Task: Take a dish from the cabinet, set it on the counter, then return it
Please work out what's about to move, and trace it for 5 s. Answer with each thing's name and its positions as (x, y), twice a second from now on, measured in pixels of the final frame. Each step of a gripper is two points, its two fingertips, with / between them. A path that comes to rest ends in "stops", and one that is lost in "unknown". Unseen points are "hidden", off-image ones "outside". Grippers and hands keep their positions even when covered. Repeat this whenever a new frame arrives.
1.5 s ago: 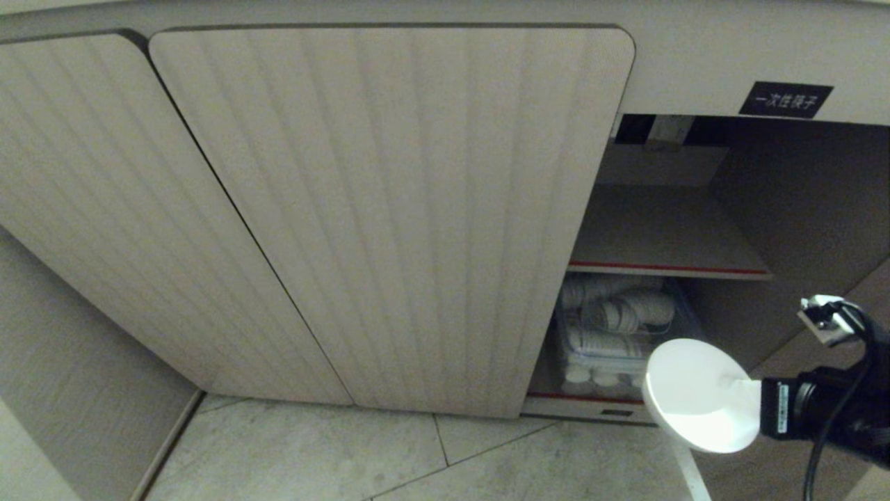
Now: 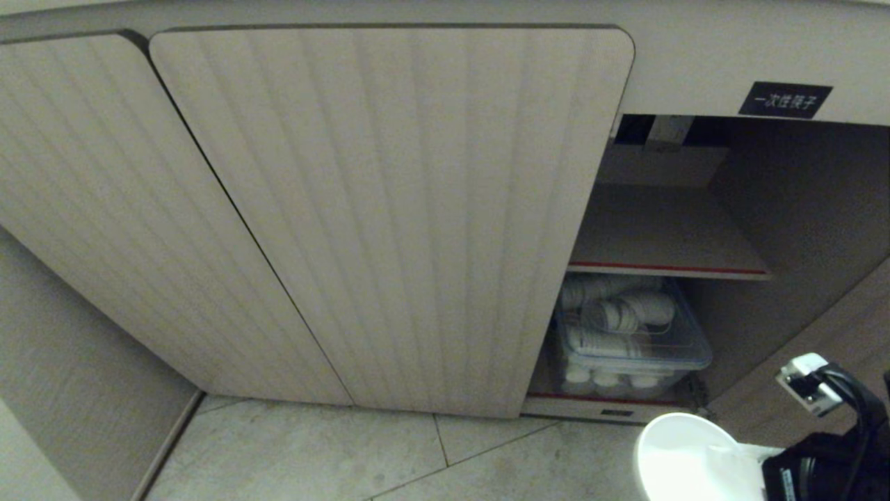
small white bowl: (695, 463) (702, 476) (709, 488) (713, 496) (713, 497) (713, 496) stops
robot's right gripper: (712, 453)/(718, 451) (716, 470)/(721, 467) (734, 499)/(739, 496) outside outside outside/(741, 500) outside outside outside/(740, 498) stops

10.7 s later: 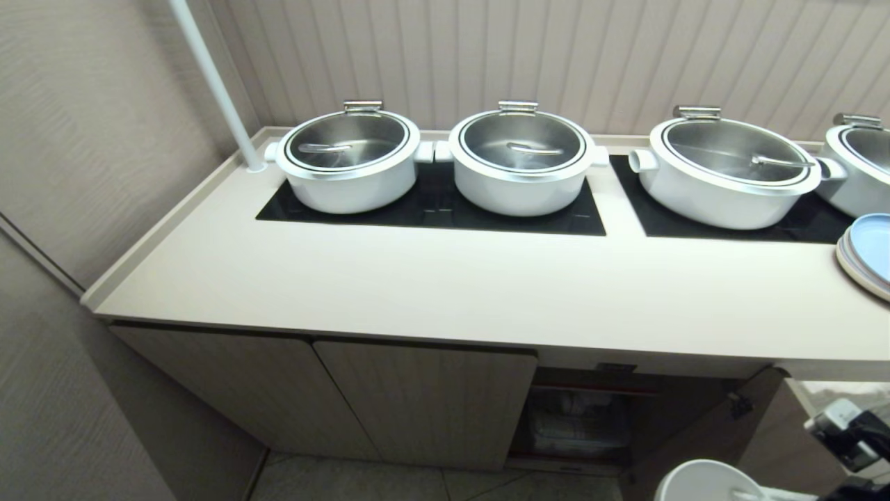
small white bowl: (711, 491) (682, 444) (654, 396) (627, 350) (604, 311) (591, 291) stops
robot's right gripper: (736, 497)/(741, 494) (722, 459)/(726, 457) (688, 400)/(693, 399) (647, 336)/(652, 336) (623, 304)/(628, 305) (616, 292)/(620, 294) (615, 285)/(620, 286) (615, 285)/(619, 286) (614, 285)/(619, 287) (608, 283)/(626, 289) (596, 279)/(637, 292)

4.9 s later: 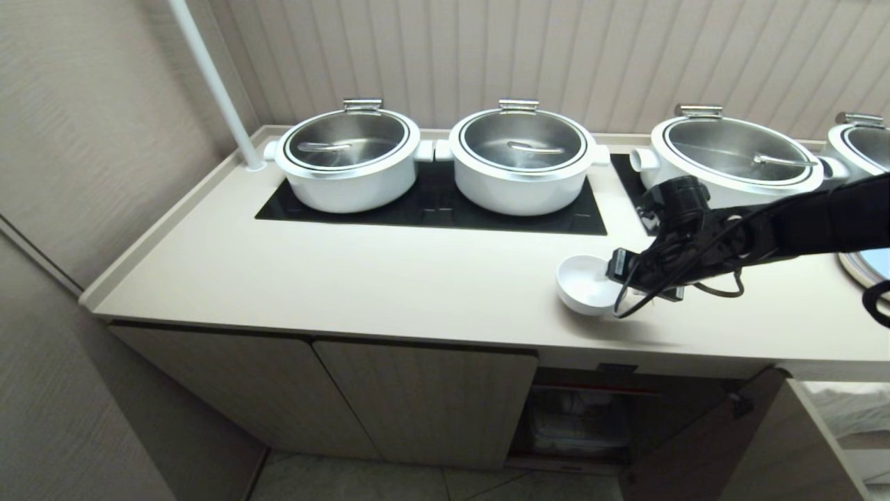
robot's right gripper: (597, 280)/(636, 292) (597, 275)/(646, 289) (599, 259)/(653, 270) (602, 249)/(658, 254) (618, 252)/(666, 254) (654, 258)/(656, 258) (680, 267)/(682, 267) (743, 373)/(746, 373) (816, 473)/(819, 472) outside outside

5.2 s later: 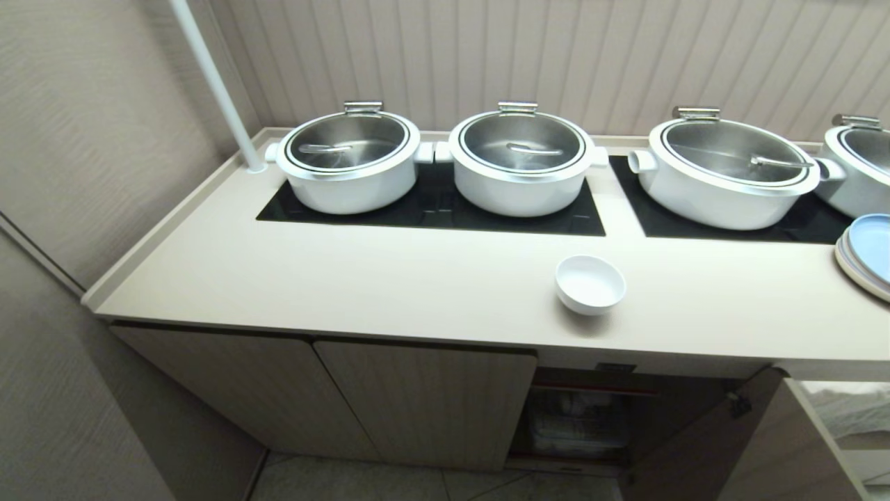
robot's right gripper: outside outside outside outside outside outside outside outside (882, 415)/(886, 414) (843, 335)/(846, 334) (734, 276)/(736, 275)

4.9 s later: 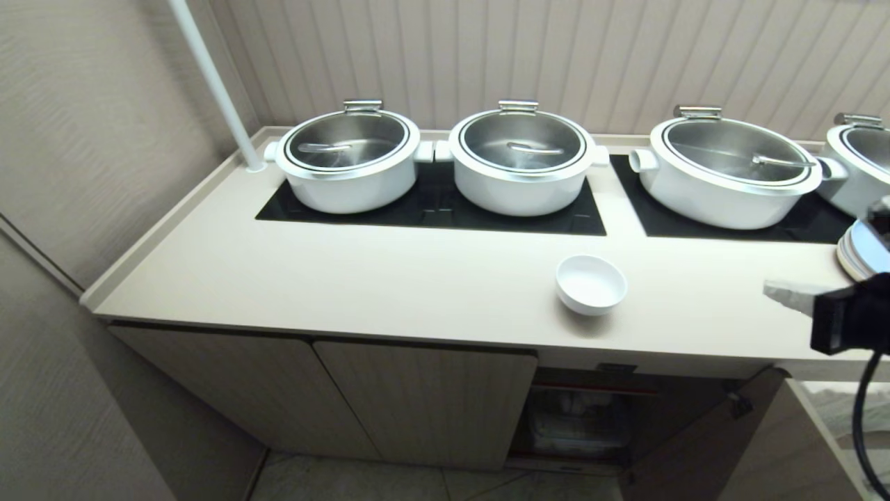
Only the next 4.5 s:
robot's right gripper: (766, 291)/(769, 290) (670, 260)/(672, 260) (648, 259)/(650, 258) (640, 265)/(642, 265) (623, 270)/(646, 265) (611, 277)/(651, 269) (600, 283)/(646, 273) (595, 294)/(643, 283) (593, 297)/(641, 285) (591, 300)/(639, 288)

